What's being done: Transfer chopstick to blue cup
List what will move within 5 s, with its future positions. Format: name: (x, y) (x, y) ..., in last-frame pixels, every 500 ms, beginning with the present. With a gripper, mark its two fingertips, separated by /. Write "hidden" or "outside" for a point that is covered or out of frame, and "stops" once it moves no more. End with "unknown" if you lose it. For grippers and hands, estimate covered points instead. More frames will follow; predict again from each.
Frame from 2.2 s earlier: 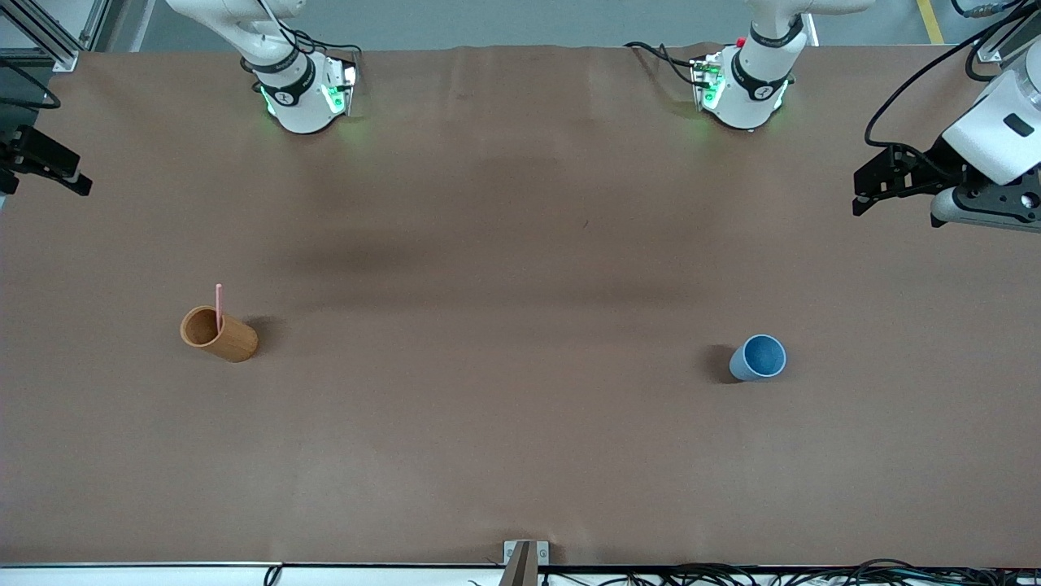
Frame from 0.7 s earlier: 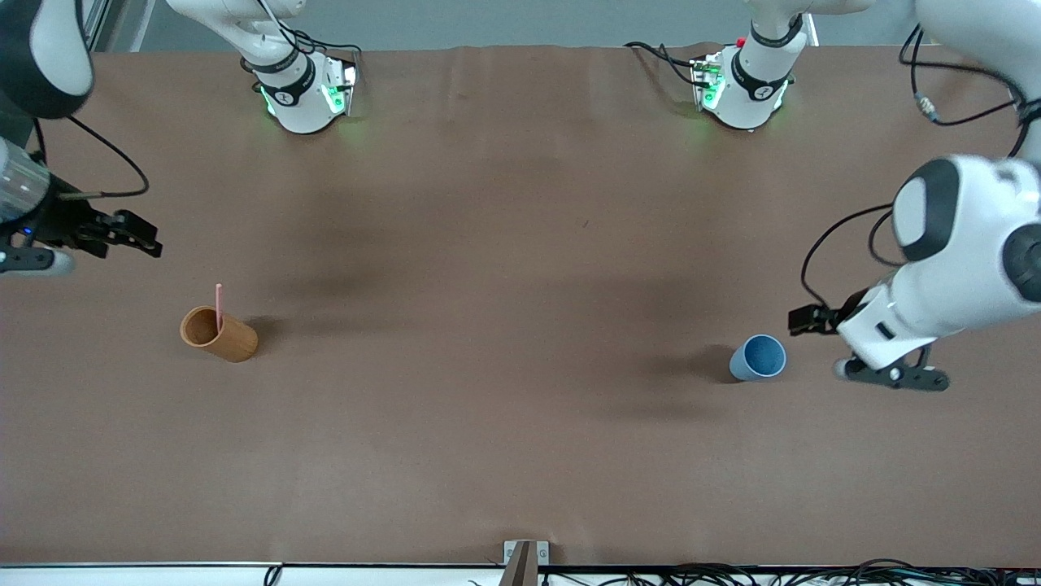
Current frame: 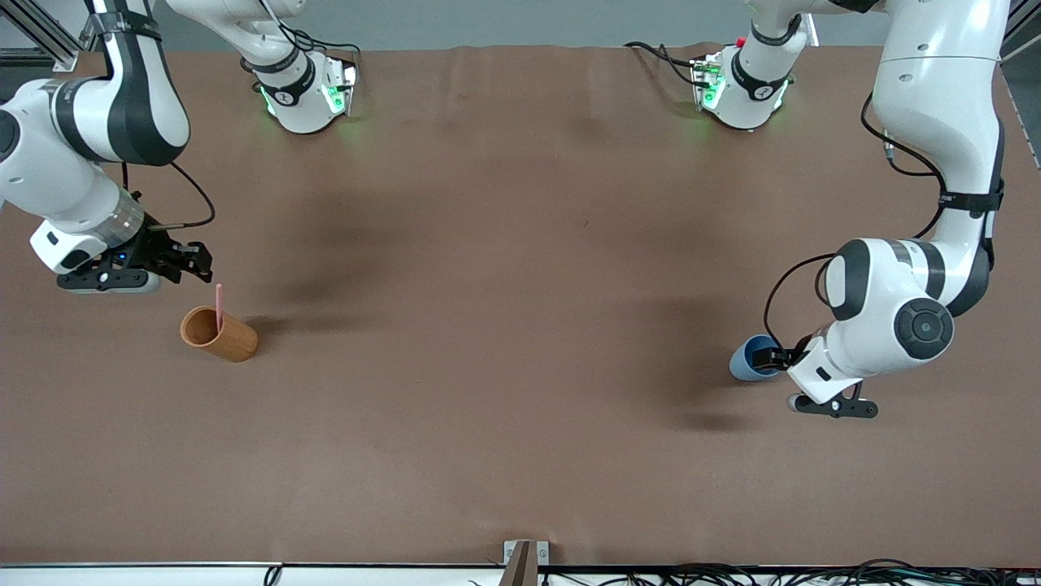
pink chopstick: (220, 316) (220, 316) (220, 316) (221, 320) (214, 318) (185, 285) (240, 269) (246, 279) (251, 289) (257, 299) (234, 322)
brown wooden cup: (220, 334) (220, 334) (220, 334) (224, 336) (250, 348) stops
blue cup: (758, 358) (758, 358) (741, 361) (675, 345) (566, 308) (533, 306) (537, 312) (541, 320) (545, 327) (549, 335) (550, 337)
robot's left gripper: (755, 367)/(801, 371) (756, 362)/(780, 363) (768, 371)/(771, 371) (683, 344)/(686, 343) (569, 302)/(572, 301) (542, 302)/(544, 301) (547, 308)/(551, 306) (533, 317)/(575, 303) stops
robot's right gripper: (178, 278)/(207, 277) (207, 282)/(230, 281) (210, 287)/(223, 287) (207, 289)/(213, 289) (184, 274)/(190, 274) (116, 226)/(123, 226) (241, 210)/(247, 211) (457, 212)/(462, 215) (418, 232)/(423, 235) (259, 250)/(265, 253) (183, 284)/(189, 286)

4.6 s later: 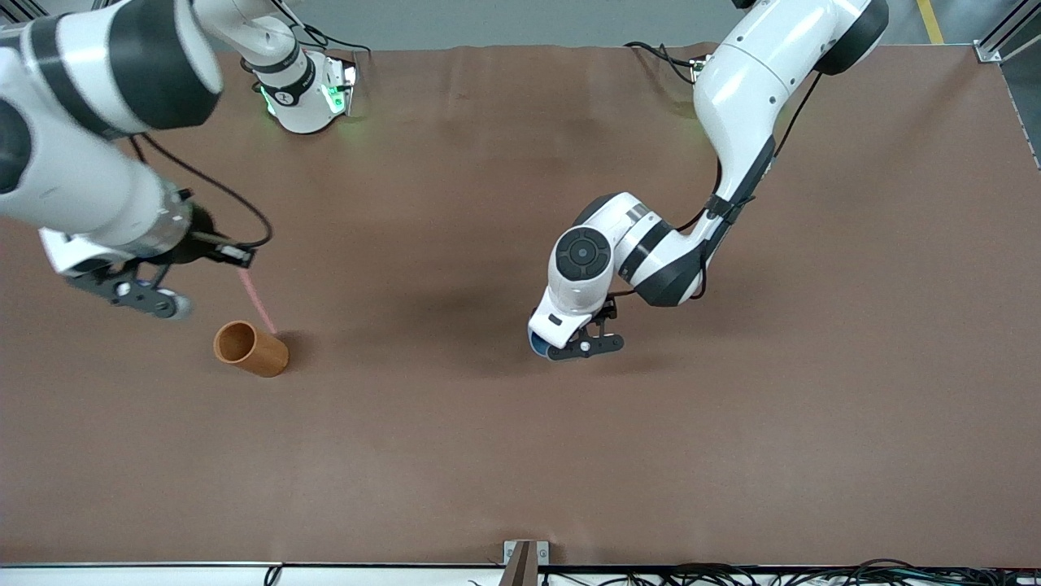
pink chopstick: (259, 301) (226, 328) (215, 330) (204, 330) (199, 328) (206, 324) (209, 328) stops
brown wooden cup: (250, 348) (250, 348) (238, 343) (223, 339) (213, 337) stops
blue cup: (550, 337) (550, 337) (550, 337) (553, 346) (560, 360) (563, 360) (565, 359) (567, 358) (566, 351) (562, 339) (565, 329)
robot's left gripper: (533, 317)/(575, 303) (533, 317)/(575, 303) (547, 328)/(591, 321) (562, 335)/(608, 322) (590, 329)/(639, 314) (587, 333)/(630, 311) (618, 392)/(642, 354) (590, 408)/(603, 367) (577, 381)/(590, 352) (585, 334)/(591, 326) (586, 327)/(587, 326)
robot's right gripper: (230, 259)/(236, 261) (187, 288)/(193, 290) (188, 289)/(193, 291) (158, 288)/(164, 290) (155, 291)/(160, 292) (144, 293)/(166, 299) (43, 272)/(107, 287) outside/(54, 167) (1, 148)/(72, 153) (13, 177)/(88, 177) (0, 180)/(76, 181)

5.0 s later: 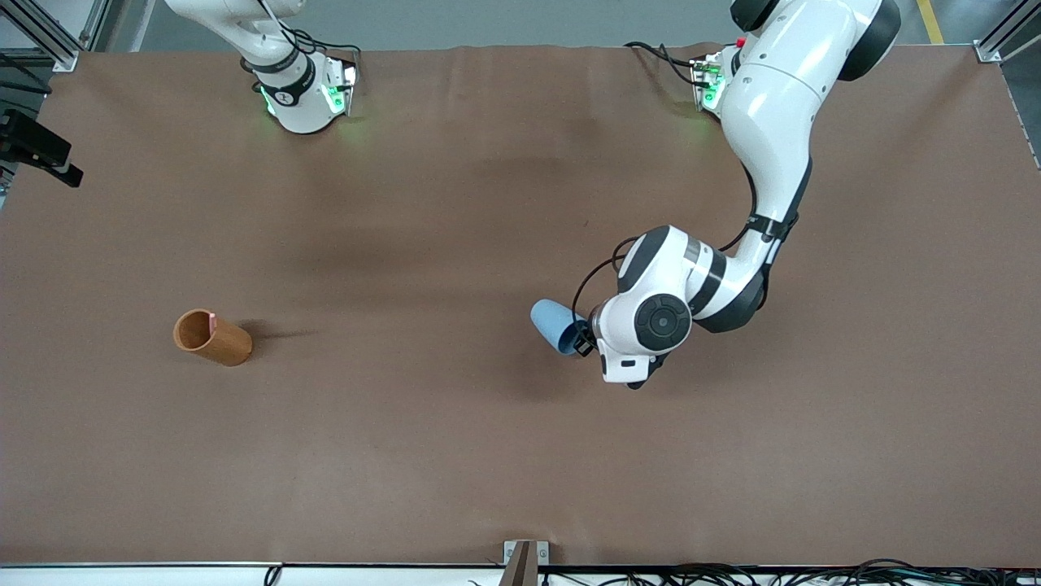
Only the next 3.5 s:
blue cup: (558, 327) (652, 352) (747, 378) (783, 379) (772, 362) (769, 372) (768, 391) (768, 405)
robot's left gripper: (586, 326)/(587, 325) (641, 343)/(642, 343) (783, 380)/(784, 379) (803, 359)/(804, 358) (781, 346)/(790, 336) (774, 357)/(808, 322) (763, 358)/(807, 330) (767, 385)/(810, 357)
robot's right gripper: (2, 179)/(78, 181) outside/(68, 199) outside/(75, 214) outside/(74, 218) (6, 220)/(83, 220) stops

